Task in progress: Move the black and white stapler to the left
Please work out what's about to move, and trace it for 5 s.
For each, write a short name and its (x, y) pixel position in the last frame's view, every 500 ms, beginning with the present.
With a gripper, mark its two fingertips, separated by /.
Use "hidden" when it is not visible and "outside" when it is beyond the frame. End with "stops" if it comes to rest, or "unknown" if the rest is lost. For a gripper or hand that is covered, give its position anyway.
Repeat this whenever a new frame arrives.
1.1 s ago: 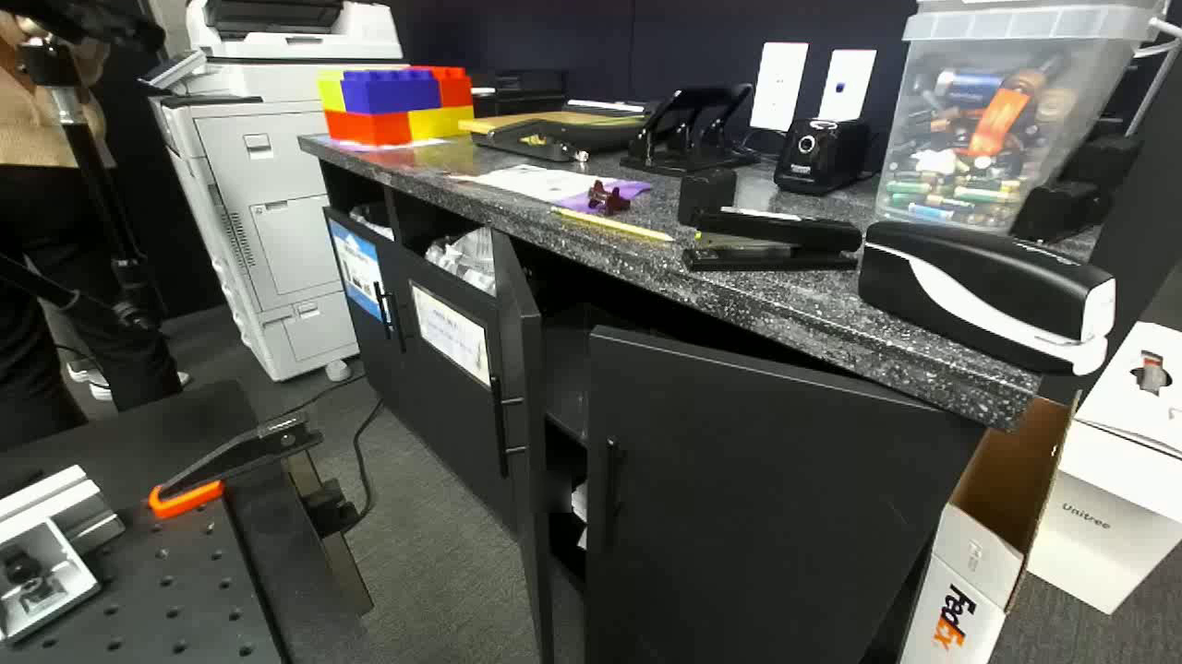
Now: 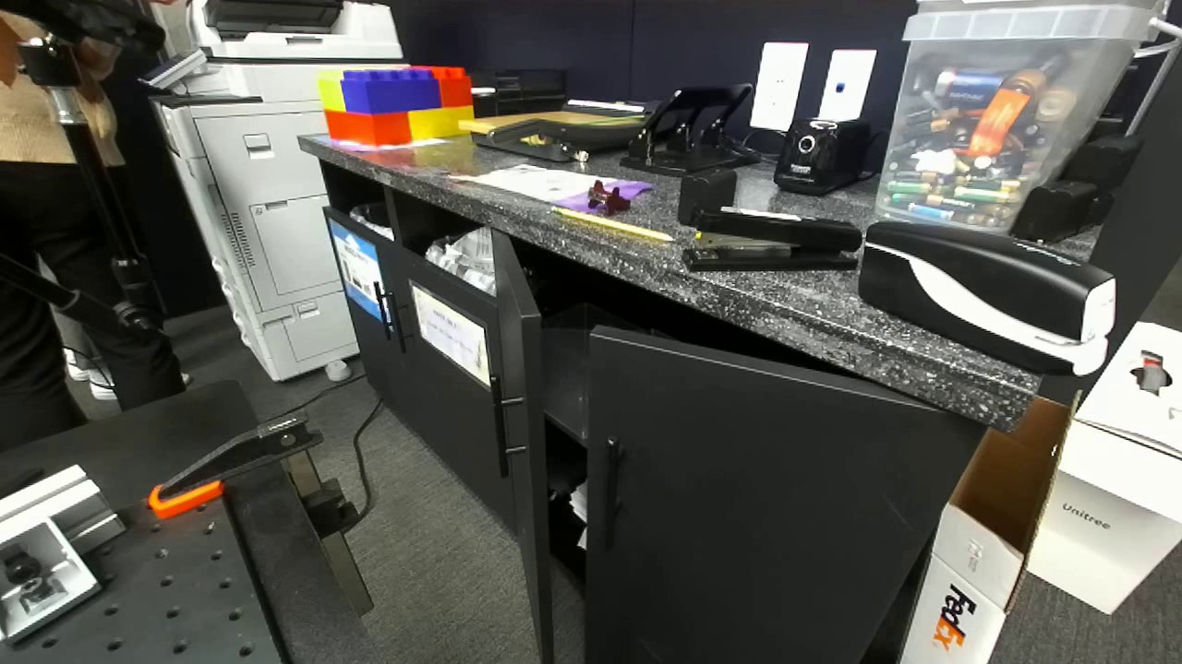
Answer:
black and white stapler: (986, 295) (986, 295) (986, 295) (986, 295) (986, 295) (984, 292) (974, 277) (963, 262) (887, 185) (754, 54) (609, 80)
robot gripper: outside outside outside outside (955, 161)/(899, 113) (959, 225)/(934, 178) (955, 244)/(933, 199) (950, 262)/(931, 221) (880, 198)/(870, 165) (753, 62)/(756, 41) (615, 90)/(624, 77)

